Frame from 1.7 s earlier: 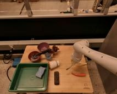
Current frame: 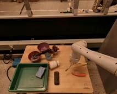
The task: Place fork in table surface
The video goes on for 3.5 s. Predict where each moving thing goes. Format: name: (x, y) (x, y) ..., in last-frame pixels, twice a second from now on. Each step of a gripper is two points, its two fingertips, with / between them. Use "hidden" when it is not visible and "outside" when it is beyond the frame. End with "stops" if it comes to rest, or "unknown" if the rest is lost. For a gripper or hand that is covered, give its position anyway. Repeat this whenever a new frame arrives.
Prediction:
metal fork: (69, 68) (69, 68) (70, 69) (71, 69) (72, 70) (73, 70) stops
robot's right gripper: (71, 66)/(70, 65) (71, 66)/(70, 65) (72, 66)/(71, 65) (73, 67)/(72, 66) (74, 68)/(73, 67) (75, 69)/(75, 68) (77, 71)/(75, 67) (78, 75)/(74, 64)

